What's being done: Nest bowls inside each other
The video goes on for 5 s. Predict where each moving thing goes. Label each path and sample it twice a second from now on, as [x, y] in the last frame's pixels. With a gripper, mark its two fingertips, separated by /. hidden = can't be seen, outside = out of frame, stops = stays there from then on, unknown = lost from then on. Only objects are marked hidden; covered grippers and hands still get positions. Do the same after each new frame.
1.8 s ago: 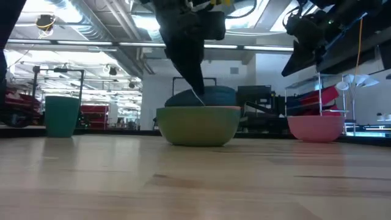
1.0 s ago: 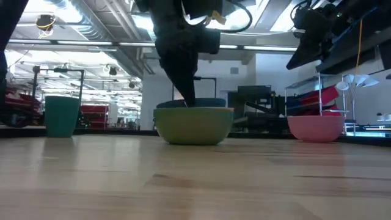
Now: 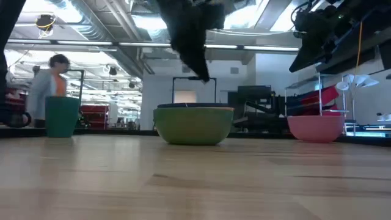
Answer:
pink bowl: [316, 128] [316, 128] [316, 128] [316, 128] [316, 128] [316, 128] [316, 128] [316, 128] [308, 121] [286, 102] [264, 82]
left gripper: [206, 82]/[209, 79] [188, 62]/[191, 59] [164, 43]/[189, 38] [153, 51]/[178, 37] [143, 62]/[168, 41] [142, 65]/[165, 44] [139, 68]/[163, 49] [138, 70]/[162, 52] [137, 71]/[162, 54] [135, 74]/[161, 56] [134, 77]/[161, 59]
right gripper: [289, 70]/[292, 72] [298, 67]/[301, 70] [307, 56]/[310, 59] [301, 56]/[305, 58] [299, 66]/[304, 67] [303, 97]/[308, 95] [306, 113]/[314, 109] [310, 122]/[318, 117] [304, 116]/[308, 112] [280, 91]/[285, 88] [256, 67]/[262, 64]

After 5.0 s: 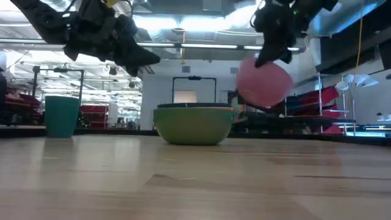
green bowl: [193, 126] [193, 126] [194, 126] [194, 126] [206, 126] [213, 126] [219, 126] stops
orange bowl: [194, 123] [194, 122] [195, 122] [195, 122] [206, 121] [212, 121] [218, 121] stops
dark blue bowl: [194, 119] [195, 116] [196, 114] [197, 112] [208, 115] [214, 117] [220, 118] stops
pink bowl: [264, 82] [246, 83] [229, 83] [211, 83] [215, 90] [217, 95] [222, 101] [222, 107] stops
left gripper: [134, 77]/[161, 59] [132, 76]/[158, 57] [131, 75]/[155, 55] [129, 74]/[153, 53] [129, 74]/[153, 53] [129, 76]/[153, 55] [129, 77]/[153, 56] [128, 80]/[152, 60] [131, 72]/[152, 46] [136, 60]/[154, 29] [141, 49]/[157, 18]
right gripper: [256, 67]/[262, 64] [238, 66]/[245, 64] [221, 65]/[227, 64] [203, 64]/[210, 64] [208, 70]/[214, 69] [210, 77]/[216, 75] [212, 90]/[217, 88] [210, 100]/[222, 96] [206, 88]/[228, 80] [206, 73]/[236, 62] [222, 64]/[252, 57]

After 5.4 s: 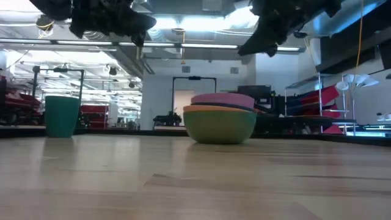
left gripper: [139, 48]/[156, 21] [134, 46]/[149, 26] [134, 47]/[148, 27] [119, 61]/[134, 49] [58, 65]/[93, 53] [0, 72]/[60, 59] [45, 75]/[57, 46] [44, 78]/[58, 52] [43, 82]/[58, 58] [43, 86]/[58, 64] [33, 91]/[52, 71]
right gripper: [238, 54]/[271, 57] [247, 45]/[282, 61] [253, 38]/[285, 59] [270, 43]/[302, 68] [271, 50]/[304, 72] [272, 53]/[305, 75] [272, 55]/[305, 77] stops

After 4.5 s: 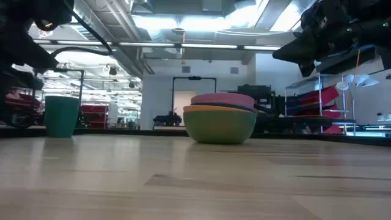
translucent turquoise bowl: hidden hidden hidden [5, 129] [27, 129] [63, 130] [70, 130] [70, 130] [93, 113] [122, 92] [151, 71]
left gripper: [43, 86]/[58, 64] [33, 91]/[52, 71] [22, 96]/[45, 78] [20, 112]/[35, 103] [48, 114]/[55, 110] [93, 100]/[97, 97] [91, 109]/[94, 106] [87, 124]/[90, 121] [104, 110]/[107, 107] [126, 89]/[128, 86] [147, 68]/[149, 64]

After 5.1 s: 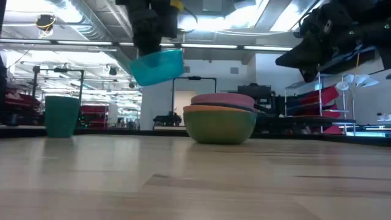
translucent turquoise bowl: [157, 67] [184, 64] [195, 63] [210, 78] [211, 93] [215, 96] [218, 95] [218, 95] [221, 97] hidden hidden
left gripper: [152, 64]/[153, 60] [180, 66]/[179, 60] [190, 64]/[190, 59] [207, 79]/[206, 74] [208, 92]/[208, 87] [215, 93]/[216, 88] [219, 90]/[220, 86] [217, 90]/[219, 86] [218, 93]/[220, 90] [201, 94]/[203, 91] [169, 83]/[172, 81]

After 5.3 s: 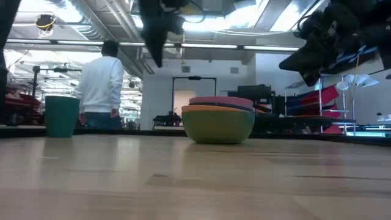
translucent red cup: hidden hidden hidden hidden hidden hidden hidden hidden hidden [379, 90] [363, 97]
left gripper: [159, 68]/[161, 65] [133, 72]/[135, 70] [106, 77]/[108, 75] [84, 80]/[87, 78] stops
right gripper: [279, 66]/[310, 87] outside outside outside outside outside outside outside outside outside [357, 66]/[367, 64]

